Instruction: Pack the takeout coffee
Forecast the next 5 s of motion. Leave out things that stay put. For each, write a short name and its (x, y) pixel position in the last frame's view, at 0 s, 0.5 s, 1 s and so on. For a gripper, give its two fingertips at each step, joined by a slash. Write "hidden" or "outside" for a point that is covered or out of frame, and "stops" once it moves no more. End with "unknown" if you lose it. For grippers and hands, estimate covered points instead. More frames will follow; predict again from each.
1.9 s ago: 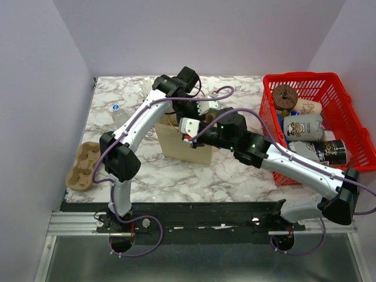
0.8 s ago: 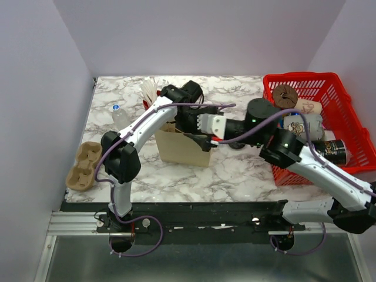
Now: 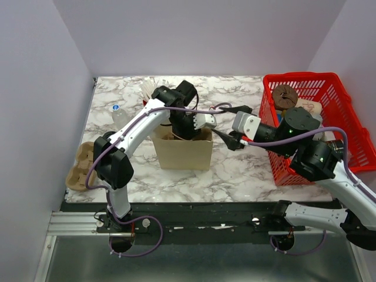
tan paper bag: (182, 143) (182, 145) (181, 144) (181, 143) (181, 143) (181, 143) (181, 142) (190, 136) (198, 155) (201, 168) (196, 147)
brown cardboard cup carrier: (184, 140) (183, 144) (183, 146) hidden hidden hidden hidden (190, 135) (191, 151) (193, 162) (193, 150)
robot's left gripper: (186, 141)/(187, 146) (185, 146)/(185, 150) (185, 143)/(186, 151) (190, 130)/(192, 142) (173, 96)/(180, 111) (156, 100)/(167, 110) (133, 92)/(148, 100) (128, 91)/(143, 97) (134, 103)/(147, 109) (134, 108)/(147, 115) (109, 110)/(126, 121)
robot's right gripper: (212, 127)/(219, 107) (213, 128)/(221, 109) (214, 126)/(222, 106) (217, 119)/(227, 100) (211, 103)/(223, 86) (191, 120)/(195, 104) (192, 120)/(192, 119) (200, 114)/(200, 114) (203, 137)/(203, 137) (206, 146)/(206, 146) (207, 123)/(207, 123)

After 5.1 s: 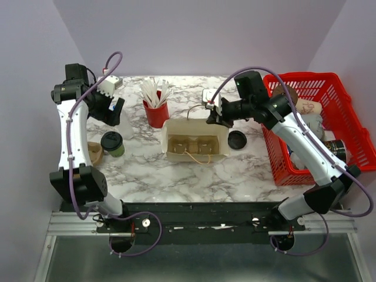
green coffee cup with black lid: (113, 145) (113, 145) (113, 145) (113, 145) (113, 145) (113, 145) (113, 145) (113, 145) (113, 145) (113, 146) (120, 138)
robot's left gripper: (102, 113)/(119, 122) (93, 124)/(113, 128) (99, 130)/(117, 133) (101, 132)/(118, 138) (102, 133)/(119, 139) (104, 134)/(120, 140) (104, 135)/(121, 141) (105, 136)/(120, 141) (105, 136)/(120, 142) stops

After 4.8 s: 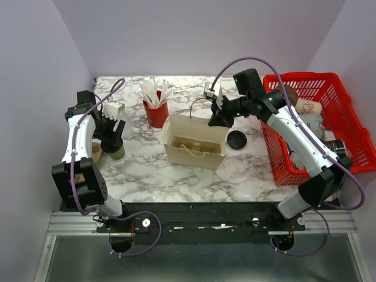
tan paper bag: (194, 142) (195, 139) (197, 137) (197, 138) (198, 138) (201, 138) (202, 134) (199, 133) (197, 135) (194, 140) (192, 142)
brown cardboard cup carrier: (195, 149) (198, 146) (201, 144) (201, 145) (201, 146) (202, 147) (203, 142) (202, 140) (200, 140) (197, 142) (196, 140)
green coffee cup with black lid: (113, 147) (127, 127) (141, 106) (162, 109) (181, 120) (186, 121) (192, 122) (194, 128) (190, 133) hidden hidden
robot's left gripper: (106, 138)/(120, 144) (106, 134)/(121, 141) (122, 98)/(134, 111) (159, 92)/(165, 110) (174, 106)/(175, 126) (179, 110)/(178, 130) (188, 104)/(185, 124) (194, 115)/(189, 134) (191, 123)/(185, 141) (192, 129)/(184, 146) (189, 134)/(180, 151)
robot's right gripper: (209, 123)/(209, 123) (211, 122)/(211, 122) (213, 120)/(213, 120) (212, 120)/(212, 120) (211, 119)/(211, 119) (215, 119)/(215, 118) (216, 113)/(216, 113) (211, 116)/(211, 116) (210, 116)/(210, 116) (207, 120)/(207, 120) (207, 122)/(207, 122)

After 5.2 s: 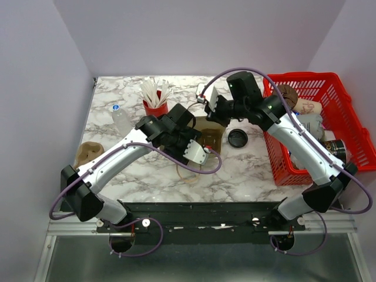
tan paper bag: (192, 142) (193, 143) (193, 144) (192, 144) (190, 146) (191, 149) (192, 151) (194, 148) stops
brown cardboard cup carrier: (196, 139) (196, 138) (196, 140) (195, 142) (193, 144) (193, 145) stops
robot's right gripper: (207, 118)/(207, 118) (205, 122)/(205, 122) (204, 123)/(204, 123) (205, 124)/(205, 124) (203, 127)/(203, 127) (201, 135)/(201, 135) (201, 136)/(201, 136) (202, 133)/(202, 133) (204, 132)/(204, 132) (205, 130)/(205, 130) (205, 128)/(205, 128)

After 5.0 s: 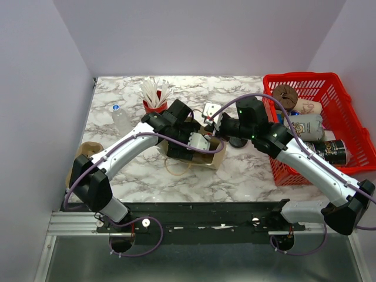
tan paper bag: (193, 145) (193, 142) (194, 143) (194, 145) (193, 148) (189, 152) (193, 142) (196, 133) stops
robot's left gripper: (187, 136)/(182, 155) (190, 130)/(187, 151) (192, 126)/(190, 147) (193, 123)/(194, 146) (177, 94)/(189, 116) (166, 92)/(181, 110) (164, 90)/(180, 106) (143, 71)/(163, 82) (140, 73)/(157, 79) (146, 72)/(160, 76) (148, 77)/(159, 79)
robot's right gripper: (205, 128)/(205, 128) (204, 123)/(204, 123) (203, 122)/(203, 122) (204, 127)/(204, 127) (204, 133)/(204, 133) (203, 139)/(203, 139) (203, 131)/(203, 131) (202, 114)/(206, 102) (207, 102)/(216, 81) (215, 100)/(227, 80) (215, 100)/(228, 80)

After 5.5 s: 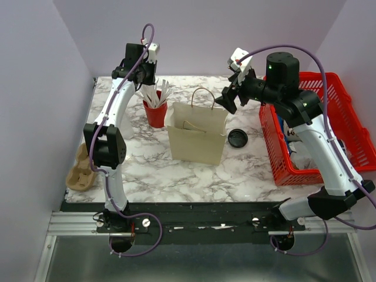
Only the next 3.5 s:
white wrapped straw: (151, 96) (149, 90) (154, 75) (192, 107) (199, 129) (193, 130) stops
robot's left gripper: (154, 80)/(154, 80) (147, 59)/(147, 59) (147, 43)/(147, 43) (188, 78)/(188, 78) (200, 74)/(209, 85) (167, 56)/(183, 66) (127, 51)/(148, 56) (80, 17)/(109, 21)
robot's right gripper: (216, 99)/(229, 80) (216, 97)/(230, 78) (227, 74)/(246, 62) (232, 70)/(252, 61) (233, 76)/(253, 67) (238, 79)/(260, 70) (254, 58)/(280, 53) (280, 24)/(313, 21)

